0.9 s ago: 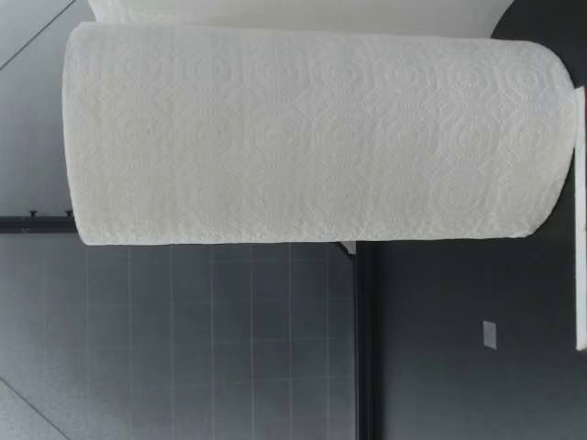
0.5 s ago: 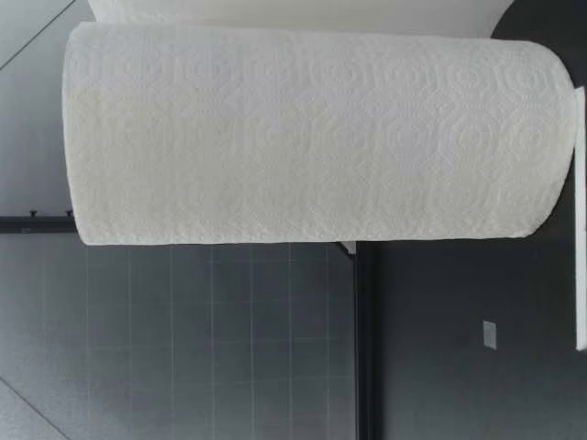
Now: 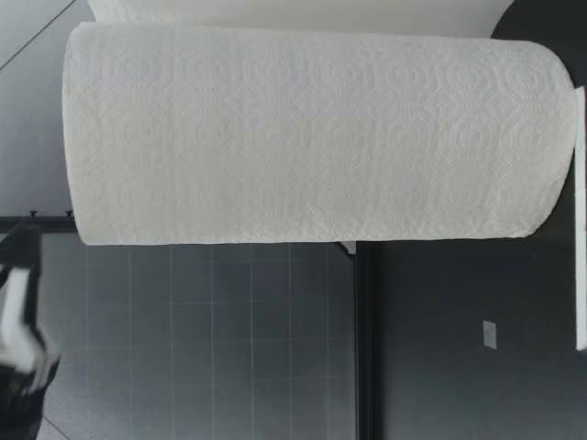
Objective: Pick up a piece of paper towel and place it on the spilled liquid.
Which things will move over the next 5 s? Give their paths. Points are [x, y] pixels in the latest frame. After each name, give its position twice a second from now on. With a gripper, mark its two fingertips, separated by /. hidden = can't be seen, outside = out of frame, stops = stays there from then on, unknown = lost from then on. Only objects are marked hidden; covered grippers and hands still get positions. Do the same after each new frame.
white paper towel sheet: [295, 13] [295, 13] [295, 13] [295, 13] [299, 13] [316, 9] [358, 7] [427, 7] hidden hidden [394, 41]
left gripper: [25, 220]/[38, 224] [73, 186]/[83, 191] [86, 175]/[95, 181] [87, 174]/[96, 180] [89, 172]/[98, 178] [91, 170]/[100, 175] [95, 171]/[105, 177] [96, 173]/[105, 179] [97, 174]/[106, 180] [84, 171]/[94, 176] [54, 168]/[67, 170]
right gripper: outside outside [238, 1]/[253, 0] [221, 8]/[235, 5] [218, 44]/[229, 40] [218, 11]/[230, 9] outside outside outside outside [399, 69]/[405, 72]

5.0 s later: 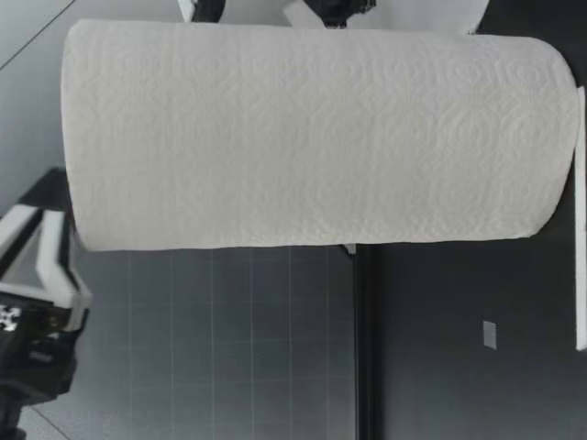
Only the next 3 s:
white paper towel sheet: [394, 41] [404, 55] [415, 50] [419, 43] stops
left gripper: [54, 168]/[67, 170] [0, 246]/[0, 247] [0, 257]/[0, 258] [0, 257]/[0, 258] outside outside outside
right gripper: [399, 69]/[405, 72] [427, 92]/[433, 95] [424, 105]/[442, 71] [365, 102]/[383, 67] outside outside outside

